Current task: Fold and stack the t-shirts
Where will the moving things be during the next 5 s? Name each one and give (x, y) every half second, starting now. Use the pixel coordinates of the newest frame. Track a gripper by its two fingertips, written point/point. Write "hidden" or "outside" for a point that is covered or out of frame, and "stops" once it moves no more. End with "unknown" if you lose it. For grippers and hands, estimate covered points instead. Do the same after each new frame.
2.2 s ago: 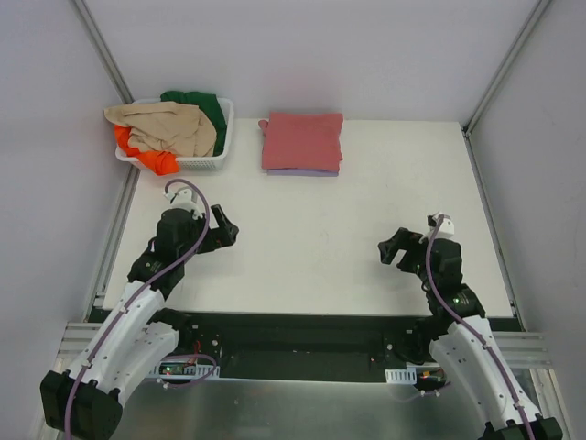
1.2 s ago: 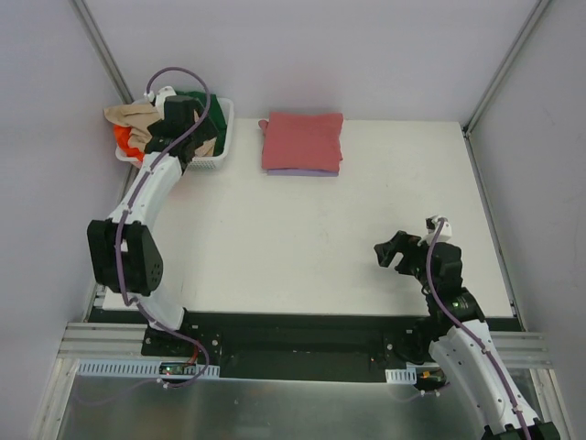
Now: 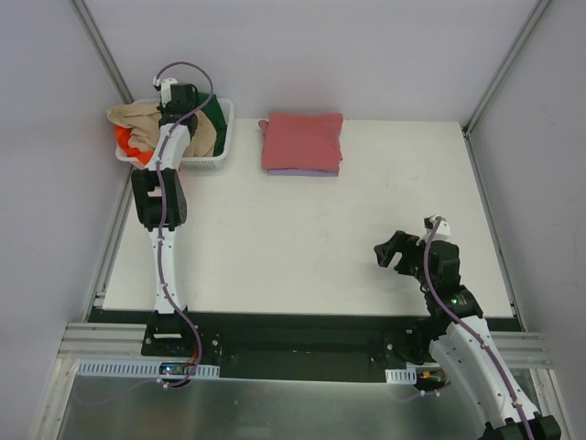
tan t-shirt: (168, 128) (179, 107) (238, 141) (287, 181) (288, 219) (305, 232) (303, 230) (303, 230) (303, 230) (300, 231) (282, 208)
robot's left gripper: (171, 127)/(172, 127) (164, 81)/(165, 81) (214, 49)/(215, 49) (274, 153)/(275, 153) (293, 194)/(294, 194) (300, 210)/(332, 211) (211, 238)/(238, 223) (231, 259)/(249, 247) (252, 245)/(258, 241) (251, 236)/(252, 236) (210, 195)/(211, 195)
robot's right gripper: (376, 247)/(402, 252) (377, 247)/(403, 252) (376, 246)/(402, 251) (377, 245)/(402, 250) (375, 247)/(400, 252) (374, 248)/(400, 253) (347, 227)/(374, 226) (284, 187)/(312, 184) (281, 198)/(305, 195) (291, 186)/(291, 186) (337, 139)/(337, 139)

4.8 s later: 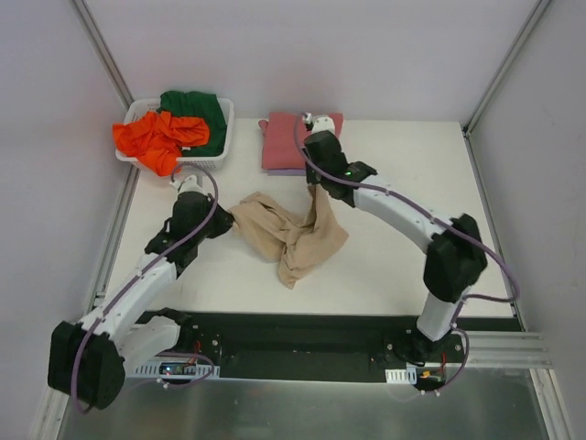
tan t-shirt: (293, 234) (267, 174) (280, 227) (299, 233) (303, 238) (303, 238) (303, 236) (306, 218) (313, 216) stops
robot's left gripper: (231, 216)/(231, 215) (148, 167)/(149, 166) (114, 158)/(115, 158) (200, 168)/(232, 159) (204, 199)/(235, 190) (213, 235)/(242, 224) (223, 249)/(250, 237) (239, 226)/(265, 214) (240, 221)/(267, 211) (213, 285)/(240, 270) (221, 292)/(235, 286)
robot's right gripper: (313, 167)/(313, 167) (422, 126)/(422, 126) (473, 137)/(473, 137) (411, 146)/(416, 147) (386, 169)/(416, 174) (354, 257)/(383, 262) (359, 251)/(386, 262) (371, 207)/(394, 220) (396, 208)/(424, 221) (416, 235)/(445, 252) (415, 237)/(444, 253)

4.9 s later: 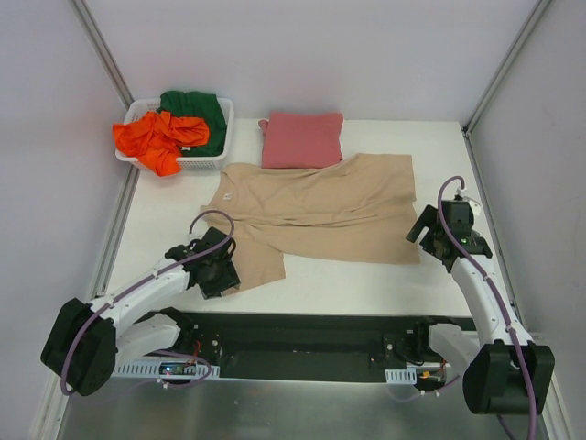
tan t-shirt: (313, 216) (313, 216) (314, 215) (314, 214) (314, 214) (314, 214) (318, 198) (311, 209) (284, 232) (317, 250) (309, 238)
robot's left gripper: (221, 293)/(236, 286) (227, 289)/(228, 288) (232, 273)/(233, 273) (233, 270)/(234, 269) (232, 269)/(232, 269) (230, 267)/(231, 266) (218, 205)/(219, 205) (105, 119)/(106, 119) (55, 71)/(56, 72) (237, 97)/(237, 97) (252, 137)/(253, 137)
robot's right gripper: (415, 237)/(444, 253) (415, 237)/(443, 254) (414, 252)/(443, 269) (409, 259)/(427, 270) (409, 259)/(421, 267) (412, 259)/(412, 259) (434, 203)/(434, 203) (519, 164)/(519, 164) (548, 176)/(548, 176) (447, 161)/(447, 161) (415, 173)/(415, 173)

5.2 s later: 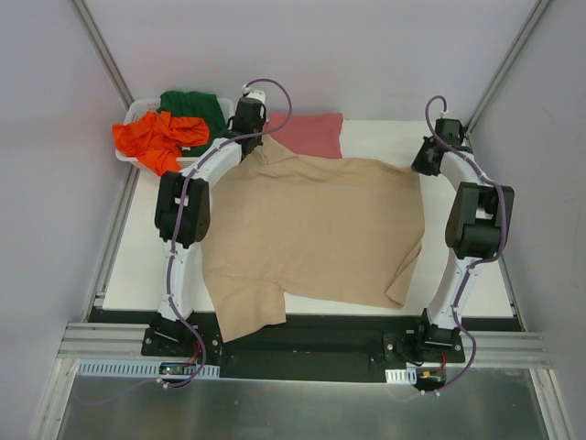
tan t-shirt: (307, 234) (307, 236) (306, 242) (305, 248) stops
robot's left gripper: (251, 135)/(251, 135) (235, 148)/(235, 148) (236, 190)/(237, 190) (231, 211)/(232, 211) (230, 216)/(231, 216) (231, 222)/(231, 221) (233, 208)/(233, 208) (232, 210)/(233, 209) (233, 209)/(234, 208) (232, 213)/(233, 212) (236, 237)/(236, 237)
robot's right gripper: (416, 169)/(416, 169) (420, 163)/(420, 163) (423, 170)/(423, 170) (427, 185)/(427, 185) (428, 208)/(428, 208) (408, 212)/(438, 220) (301, 235)/(323, 222) (257, 238)/(269, 229) (265, 235)/(270, 231) (271, 231)/(271, 231) (281, 240)/(281, 240)

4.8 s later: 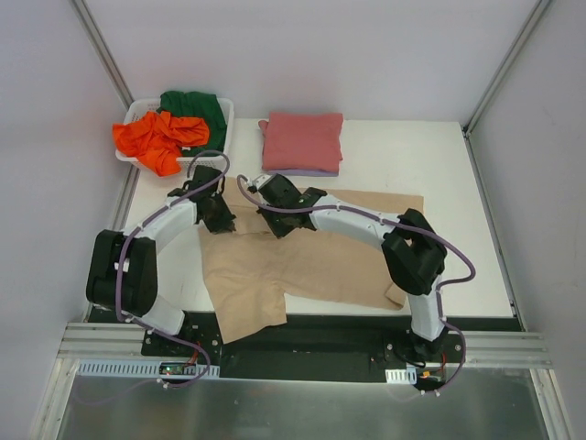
tan t-shirt: (305, 249) (305, 257) (305, 258) (304, 258) (303, 251) (303, 239) stops
robot's left gripper: (234, 228)/(234, 228) (235, 247)/(235, 247) (219, 260)/(244, 243) (234, 217)/(261, 202) (236, 215)/(262, 203) (233, 198)/(258, 185) (230, 201)/(257, 190) (241, 248)/(270, 240) (239, 246)/(267, 237) (229, 264)/(259, 256) (218, 323)/(240, 318)
robot's right gripper: (276, 232)/(276, 232) (288, 249)/(289, 249) (287, 260)/(309, 243) (361, 220)/(390, 224) (379, 215)/(405, 226) (378, 202)/(403, 213) (372, 217)/(401, 223) (359, 261)/(388, 266) (413, 256)/(441, 275) (414, 255)/(442, 273) (411, 260)/(439, 277)

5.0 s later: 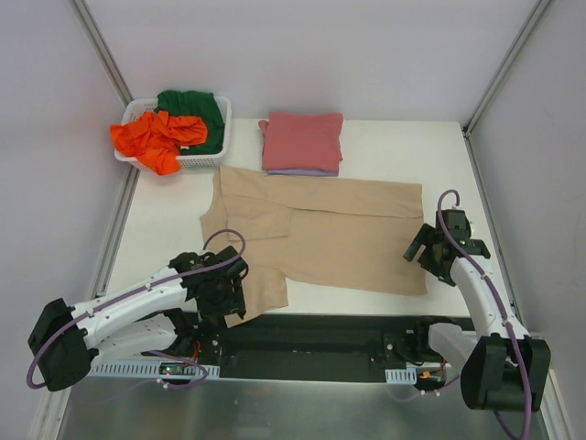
tan t-shirt: (308, 238) (308, 238) (309, 237) (311, 235) (311, 235) (313, 233) (314, 229) (315, 219) (315, 215) stops
robot's left gripper: (218, 322)/(241, 316) (229, 326)/(233, 325) (239, 308)/(239, 308) (244, 285)/(245, 285) (241, 277)/(242, 277) (243, 268)/(243, 267) (239, 244)/(240, 244) (236, 208)/(236, 208) (240, 180)/(240, 180) (244, 169)/(245, 169) (231, 167)/(251, 163)
robot's right gripper: (411, 260)/(440, 277) (410, 261)/(438, 278) (411, 259)/(438, 278) (415, 274)/(437, 300) (416, 279)/(429, 298) (421, 287)/(421, 287) (420, 274)/(420, 274) (423, 246)/(423, 246) (423, 240)/(423, 240) (423, 235)/(423, 235) (422, 218)/(433, 233)

